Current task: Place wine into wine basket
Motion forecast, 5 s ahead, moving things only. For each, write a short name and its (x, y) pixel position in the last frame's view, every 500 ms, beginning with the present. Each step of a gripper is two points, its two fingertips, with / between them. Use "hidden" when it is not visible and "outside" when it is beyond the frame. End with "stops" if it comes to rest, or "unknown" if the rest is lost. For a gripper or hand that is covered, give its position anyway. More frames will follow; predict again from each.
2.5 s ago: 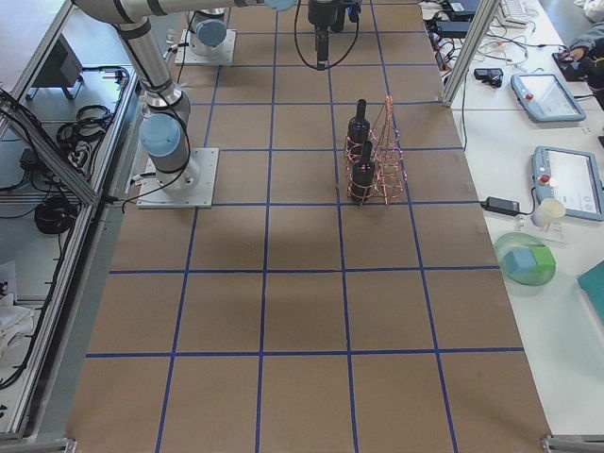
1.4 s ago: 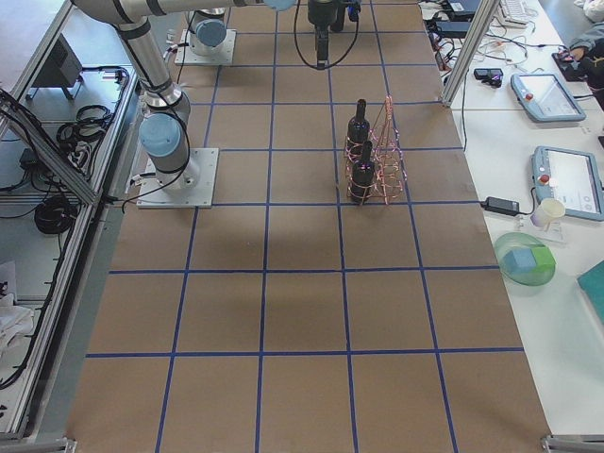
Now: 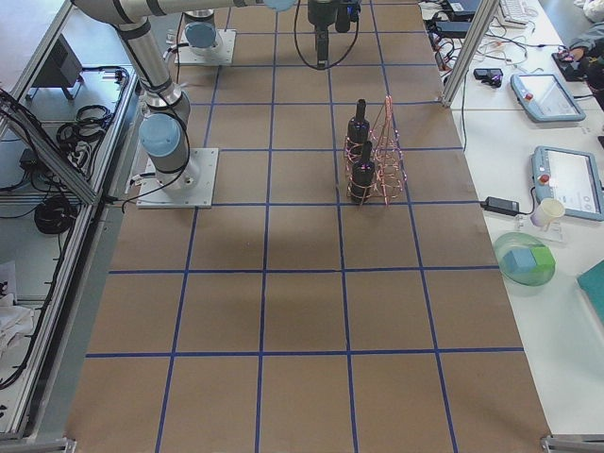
dark wine bottle: (343, 11) (330, 28) (313, 45) (295, 61) (289, 66) (284, 71) (284, 74) stops
robot's left gripper: outside outside/(328, 2) (307, 20)/(307, 25) (293, 34)/(292, 39) (287, 42)/(286, 47) (284, 47)/(283, 52) (286, 50)/(284, 55) (286, 51)/(285, 56) (286, 51)/(285, 56) (286, 52)/(285, 57) (288, 43)/(285, 55)

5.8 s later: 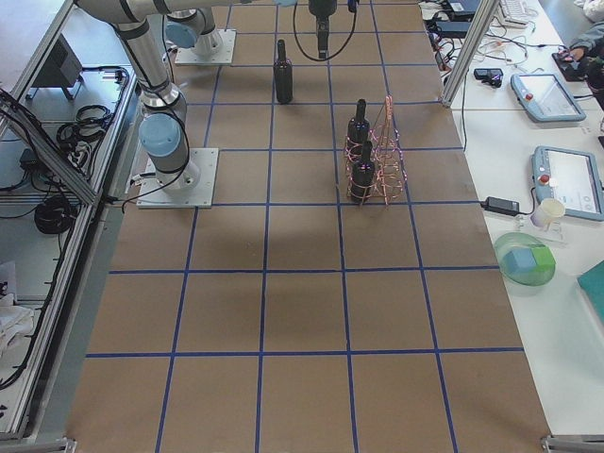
dark wine bottle: (283, 76) (283, 76) (283, 76) (283, 76) (284, 76) (285, 76) (288, 77) (295, 79) (302, 81) (310, 103) (321, 117)
robot's left gripper: outside/(318, 10) outside outside outside outside outside outside outside outside outside outside
robot's right gripper: (322, 38)/(322, 57) (321, 24)/(320, 42) (299, 34)/(298, 49) (288, 43)/(286, 58) (283, 45)/(280, 58) (280, 49)/(278, 57) (281, 48)/(280, 54) (287, 45)/(286, 50) (297, 55)/(296, 60) (305, 73)/(305, 79) (311, 91)/(313, 98)

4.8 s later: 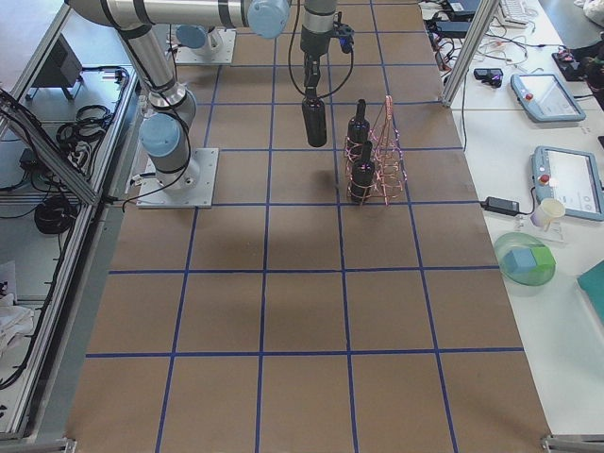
dark wine bottle: (314, 116) (332, 120) (345, 124) (357, 128) (361, 131) (361, 134) (361, 145) (360, 150) stops
robot's right gripper: (308, 87)/(309, 94) (324, 91)/(326, 98) (346, 94)/(349, 101) (354, 100)/(357, 108) (356, 103)/(358, 110) (355, 107)/(358, 115) (356, 115)/(359, 123) (357, 124)/(361, 132) (355, 111)/(363, 129) (341, 74)/(350, 93) (329, 45)/(332, 63)

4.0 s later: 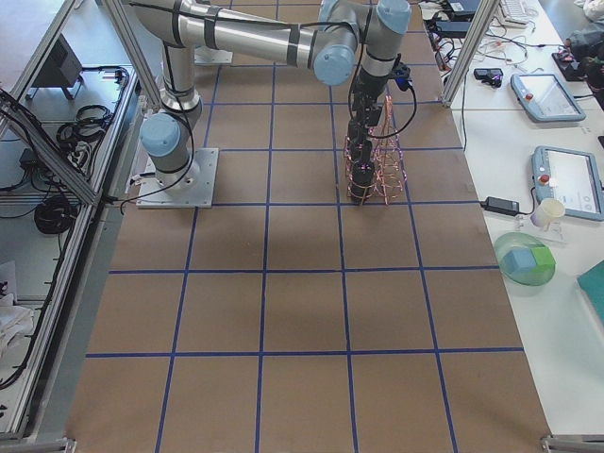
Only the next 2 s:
robot's right gripper: (355, 112)/(363, 129) (341, 74)/(350, 94) (329, 45)/(332, 63) stops

